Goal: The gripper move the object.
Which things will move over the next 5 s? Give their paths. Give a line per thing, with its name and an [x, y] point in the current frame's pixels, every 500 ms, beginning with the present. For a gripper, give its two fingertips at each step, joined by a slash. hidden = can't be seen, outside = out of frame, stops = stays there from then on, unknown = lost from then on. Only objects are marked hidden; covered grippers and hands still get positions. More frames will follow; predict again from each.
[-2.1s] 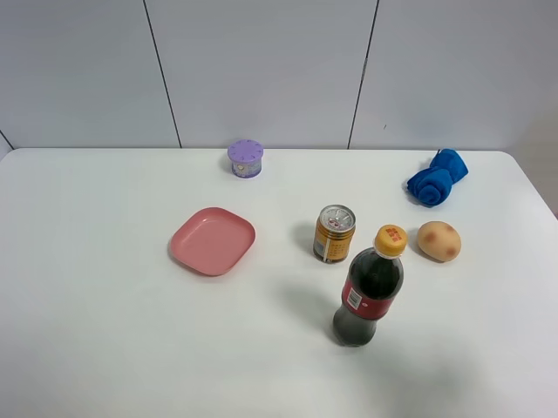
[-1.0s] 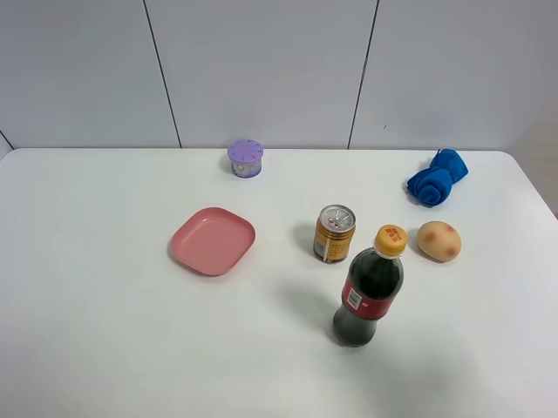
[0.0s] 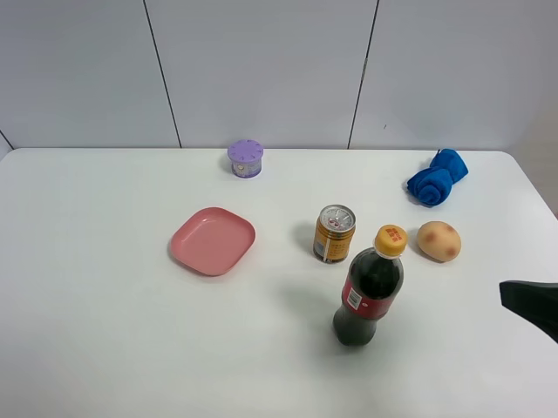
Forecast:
black robot gripper: [500, 285]/[556, 250] [489, 278]/[556, 244] [488, 285]/[556, 249] [464, 297]/[529, 255] [424, 306]/[483, 261] [393, 307]/[450, 266] [375, 295]/[435, 262] [371, 283]/[429, 249] [359, 313]/[414, 271] [355, 317]/[407, 276] [344, 309]/[392, 271]

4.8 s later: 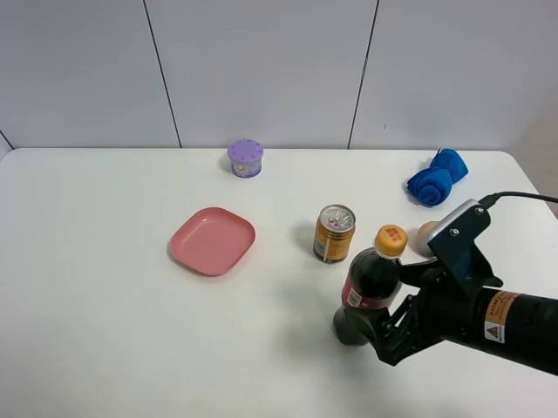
cola bottle with yellow cap: [369, 288] [366, 284] [355, 258] [343, 228] [338, 163] [353, 122] [344, 100] [324, 114] [329, 117] [330, 127] [330, 134]
black robot gripper: [345, 312]/[395, 271] [341, 304]/[386, 271] [329, 277]/[371, 249] [316, 248]/[357, 223] [309, 187]/[349, 168] [324, 145]/[359, 130] [314, 114]/[347, 103] [294, 124]/[326, 115] [301, 127]/[330, 118] [303, 136]/[331, 127] [303, 142]/[331, 132]

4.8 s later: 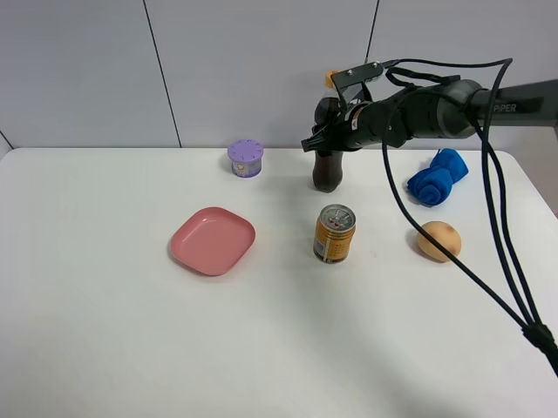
black robot gripper: [303, 143]/[330, 133] [303, 142]/[331, 129] [303, 140]/[331, 126] [310, 135]/[330, 118] [356, 129]/[376, 111] [403, 123]/[424, 105] [450, 116]/[471, 98] outside outside outside outside

